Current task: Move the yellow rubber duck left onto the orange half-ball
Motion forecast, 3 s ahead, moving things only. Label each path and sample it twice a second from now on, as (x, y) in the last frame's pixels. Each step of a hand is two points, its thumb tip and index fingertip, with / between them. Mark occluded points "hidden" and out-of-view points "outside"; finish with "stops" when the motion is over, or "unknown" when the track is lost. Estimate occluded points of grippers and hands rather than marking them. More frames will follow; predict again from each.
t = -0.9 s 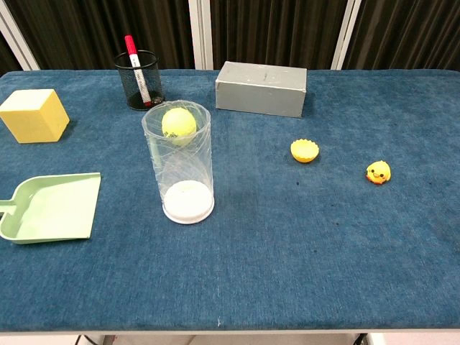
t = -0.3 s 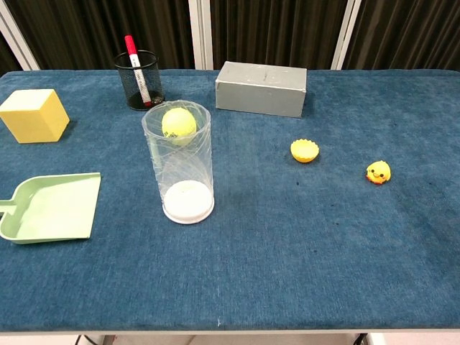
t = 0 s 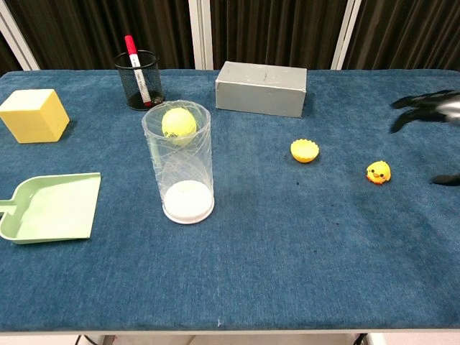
yellow rubber duck: (378, 172) (378, 172) (376, 172) (340, 145) (312, 141) (305, 146) (305, 147)
five-fingered robot hand: (433, 180)/(392, 131) (399, 179)/(373, 152) (385, 180)/(369, 162) (347, 152)/(333, 136) (320, 149)/(306, 132) (329, 145)/(307, 120) (373, 109)/(344, 65)

